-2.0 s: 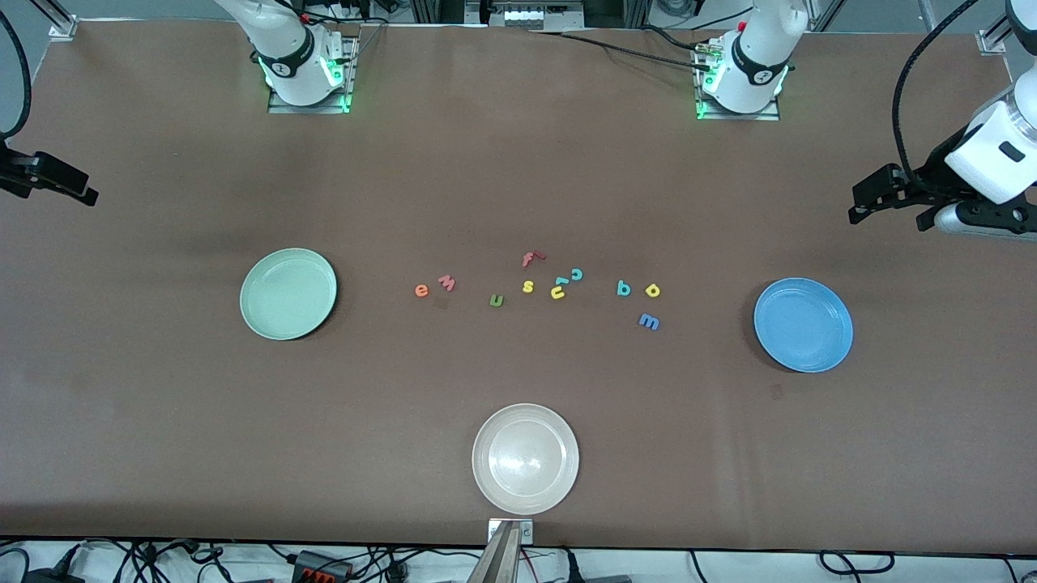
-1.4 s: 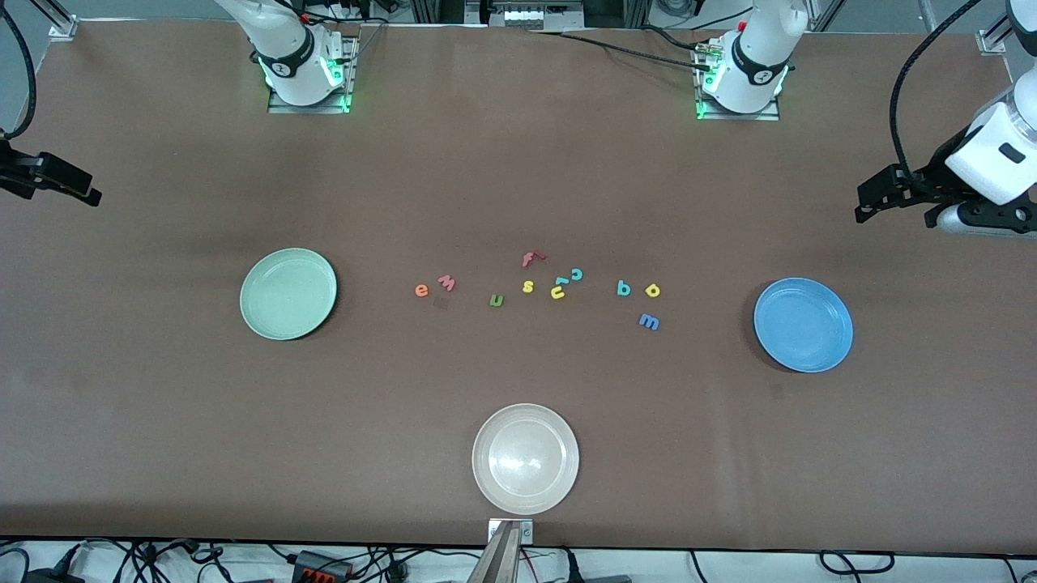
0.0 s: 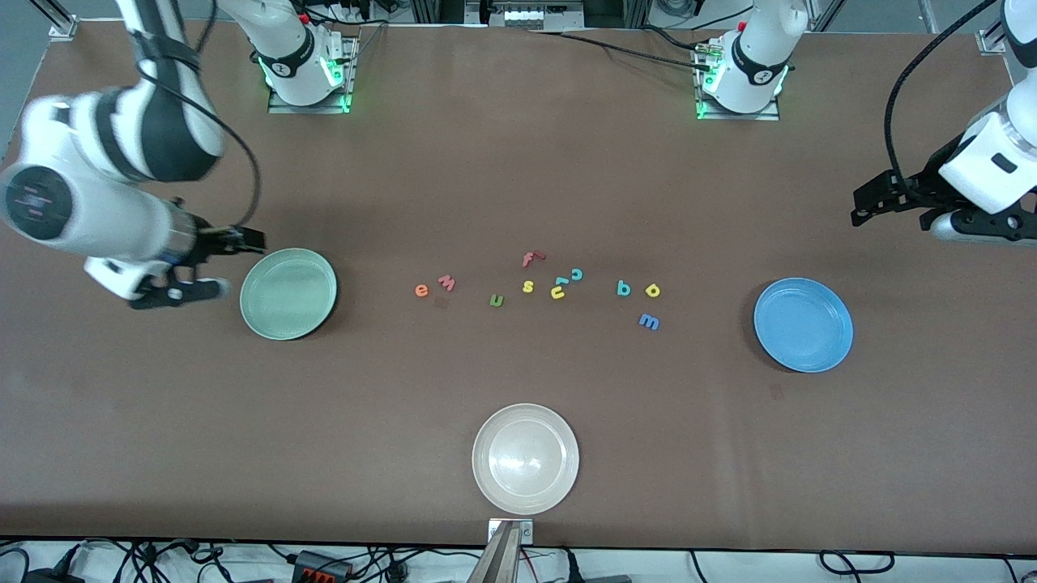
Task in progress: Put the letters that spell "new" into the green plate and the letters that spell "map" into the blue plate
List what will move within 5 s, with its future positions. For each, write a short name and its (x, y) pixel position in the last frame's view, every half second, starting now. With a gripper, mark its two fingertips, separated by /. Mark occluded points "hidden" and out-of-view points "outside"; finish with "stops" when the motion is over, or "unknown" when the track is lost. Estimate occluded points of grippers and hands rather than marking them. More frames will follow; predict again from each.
orange letter e: (421, 290) (421, 290) (421, 290) hidden hidden hidden hidden hidden hidden hidden (305, 290)
robot's left gripper: (855, 221)/(917, 225) (782, 242)/(839, 251) (698, 290)/(747, 305) (639, 297)/(674, 326) (657, 293)/(664, 335) (651, 303)/(649, 339) (649, 318)/(648, 329) (683, 309)/(683, 321) (780, 304)/(788, 315) (792, 315)/(803, 321) (775, 304)/(812, 321)
robot's right gripper: (207, 257)/(258, 249) (321, 280)/(366, 270) (382, 290)/(423, 283) (398, 288)/(432, 283) (402, 292)/(430, 288) (410, 292)/(423, 290) (378, 296)/(391, 295) (291, 286)/(304, 285) (291, 288)/(310, 288) (332, 285)/(373, 267) (409, 285)/(439, 255)

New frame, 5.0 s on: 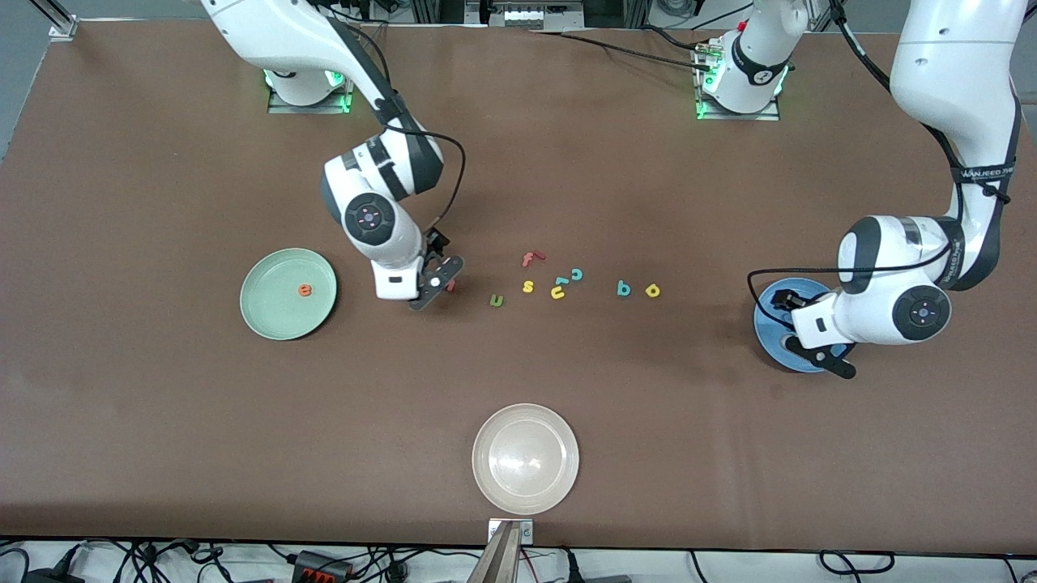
red letter w: (447, 282) hidden hidden hidden hidden hidden hidden (314, 282) stops
yellow letter a: (653, 290) (653, 290) (653, 290) (653, 290) hidden hidden hidden hidden hidden hidden (771, 324)
robot's left gripper: (779, 305)/(814, 323) (716, 292)/(760, 302) (660, 295)/(700, 289) (643, 291)/(674, 282) (646, 294)/(662, 289) (655, 291)/(667, 288) (736, 303)/(751, 304) (776, 311)/(792, 313) (734, 306)/(778, 316) (640, 287)/(683, 295) (607, 286)/(643, 299)
robot's right gripper: (405, 285)/(436, 256) (434, 289)/(455, 266) (442, 284)/(451, 274) (424, 286)/(432, 277) (304, 281)/(315, 274) (305, 278)/(315, 272) (311, 298)/(346, 275) (402, 304)/(437, 279) (441, 298)/(475, 299) (481, 288)/(513, 297) (478, 295)/(508, 303)

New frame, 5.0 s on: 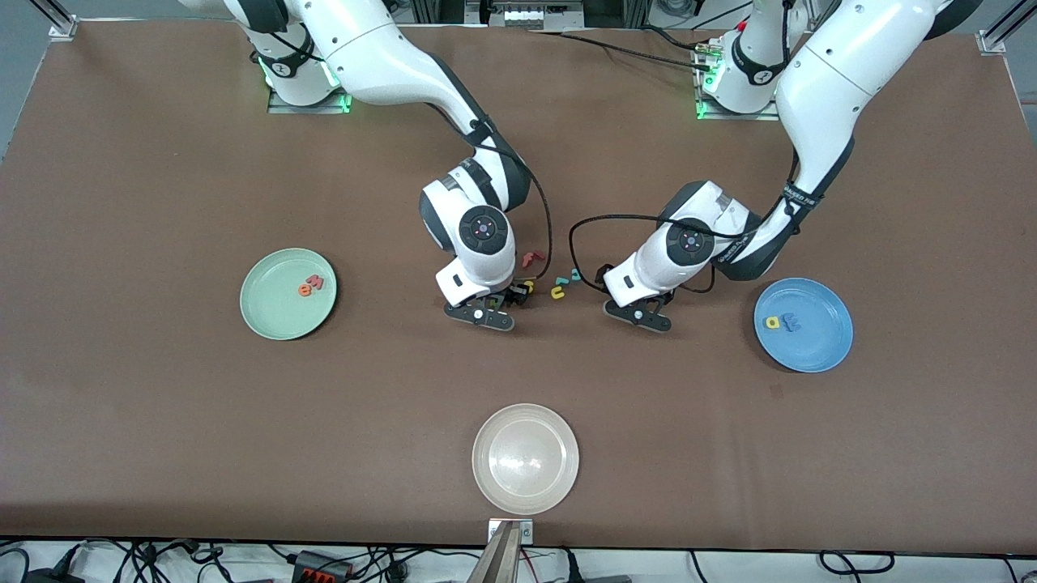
robot's left gripper: (607, 287)/(644, 299) (617, 293)/(634, 299) (631, 297)/(644, 301) (710, 309)/(724, 313) (789, 317)/(808, 324) (771, 317)/(816, 335) (772, 292)/(828, 304) (812, 278)/(876, 283) (849, 239)/(915, 234) (837, 227)/(900, 225) (834, 212)/(900, 213)
robot's right gripper: (479, 295)/(508, 302) (481, 297)/(504, 302) (486, 299)/(502, 303) (480, 306)/(491, 309) (345, 295)/(358, 296) (277, 278)/(289, 278) (269, 282)/(283, 283) (240, 274)/(286, 278) (179, 266)/(233, 272) (73, 251)/(132, 260) (21, 240)/(83, 247)

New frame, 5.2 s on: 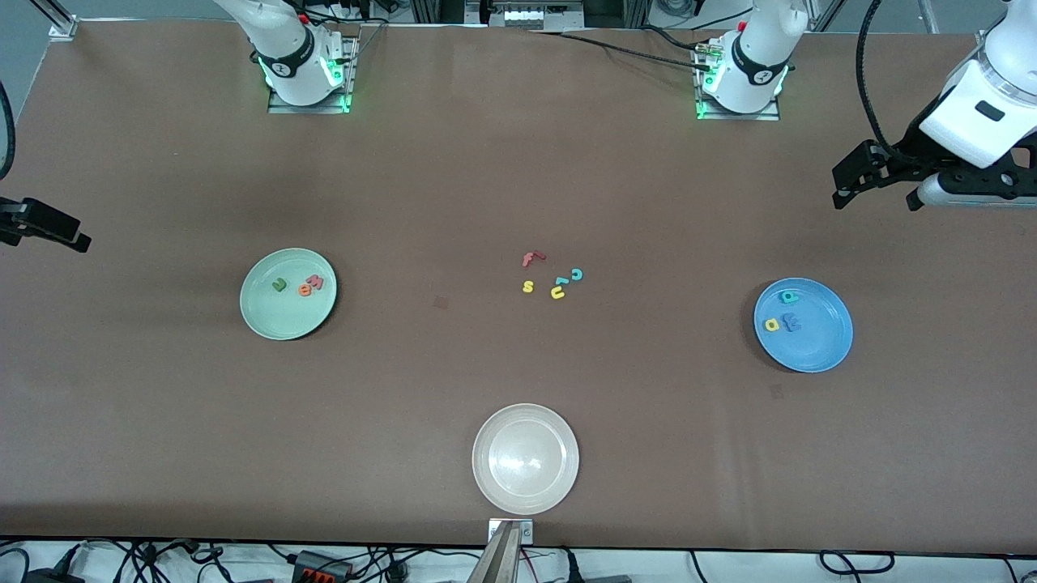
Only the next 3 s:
robot's right gripper: (24, 240)/(86, 246) (31, 209)/(95, 214) (54, 195)/(115, 199) stops

